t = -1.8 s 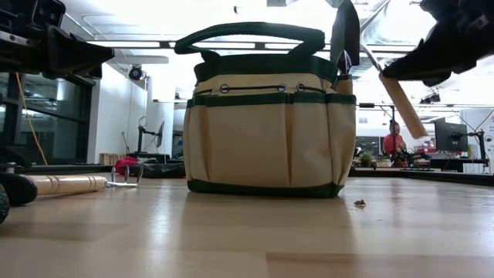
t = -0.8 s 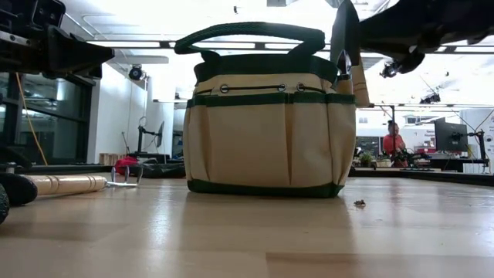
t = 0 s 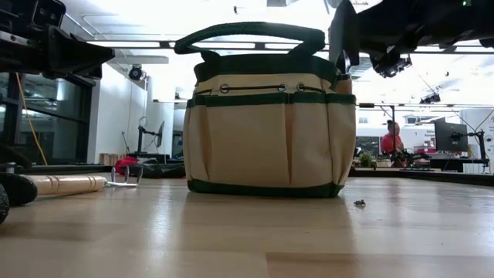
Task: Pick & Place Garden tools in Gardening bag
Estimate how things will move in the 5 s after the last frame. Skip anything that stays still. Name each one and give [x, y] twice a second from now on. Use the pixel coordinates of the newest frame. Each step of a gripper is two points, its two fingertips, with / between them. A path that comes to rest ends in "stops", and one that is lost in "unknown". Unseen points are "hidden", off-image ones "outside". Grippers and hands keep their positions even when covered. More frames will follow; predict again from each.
wooden-handled trowel: [340, 56] [333, 69] [334, 87] [337, 104] [338, 108] [340, 109] [342, 106] [345, 103] stops
robot's right gripper: [332, 29]/[331, 33] [325, 47]/[323, 50] [329, 71]/[328, 74] [326, 89]/[325, 91] [331, 93]/[329, 95] [336, 98]/[333, 100] [339, 91]/[333, 96] [349, 76]/[340, 85] [352, 79]/[343, 89] [353, 76]/[346, 84] [369, 67]/[360, 79]

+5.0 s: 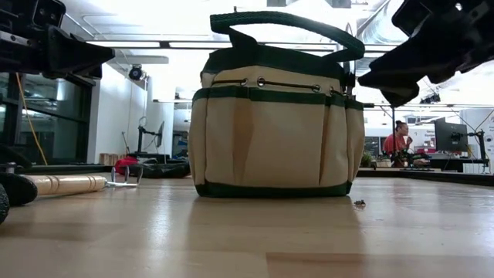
robot's right gripper: [369, 67]/[360, 79] [384, 50]/[373, 63] [411, 48]/[397, 64] [423, 58]/[408, 74] [420, 56]/[405, 68] [408, 61]/[396, 71] [403, 56]/[394, 65] [403, 53]/[394, 63] stops

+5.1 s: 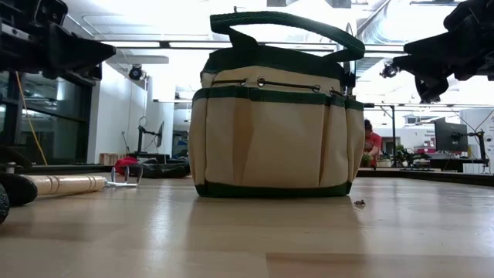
wooden-handled hand rake: [82, 182] [82, 182] [82, 182] [82, 182] [82, 182] [82, 182] [82, 182] [82, 182] [82, 182] [82, 182] [93, 164]
robot's left gripper: [114, 51]/[114, 51] [89, 36]/[89, 36] [113, 84]/[110, 71] [114, 89]/[124, 71] [124, 110]/[141, 96] [103, 139]/[126, 130] [94, 169]/[119, 165] [93, 180]/[117, 178] [87, 192]/[111, 191] [88, 190]/[98, 190] [111, 183]/[118, 183]

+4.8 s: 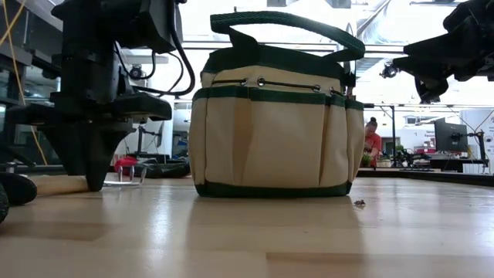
wooden-handled hand rake: [83, 181] [108, 139] [132, 96] [137, 57] [147, 25] [156, 14] [157, 15] [164, 17] [194, 25] [206, 37] [215, 46]
robot's left gripper: [91, 189]/[100, 190] [148, 150]/[155, 149] [156, 97]/[161, 95] [150, 43]/[153, 40] [159, 15]/[160, 10] outside [174, 4]/outside [174, 11]/[173, 5] [200, 19]/[200, 13] [213, 33]/[213, 28] [221, 41]/[222, 37]

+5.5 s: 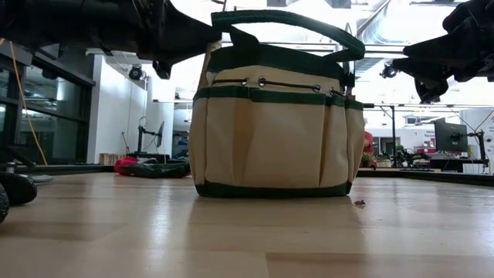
wooden-handled hand rake: [215, 46] [219, 61] [217, 72] [215, 83] [212, 94] [211, 94] [210, 93] stops
robot's left gripper: [221, 42]/[222, 37] [227, 58]/[227, 54] [226, 73]/[226, 69] [223, 87]/[223, 83] [219, 99]/[219, 96] [220, 96]/[221, 93] [220, 97]/[221, 89] [204, 92]/[201, 86] [173, 76]/[170, 68] [147, 99]/[149, 87] [87, 144]/[102, 122]

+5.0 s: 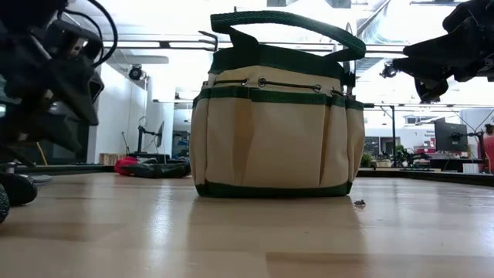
robot's left gripper: [87, 144]/[102, 122] [57, 127]/[75, 115] [35, 149]/[54, 141] [9, 173]/[30, 165] [9, 182]/[30, 173] [5, 183]/[26, 173] outside/[20, 173] outside/[1, 168] outside outside outside

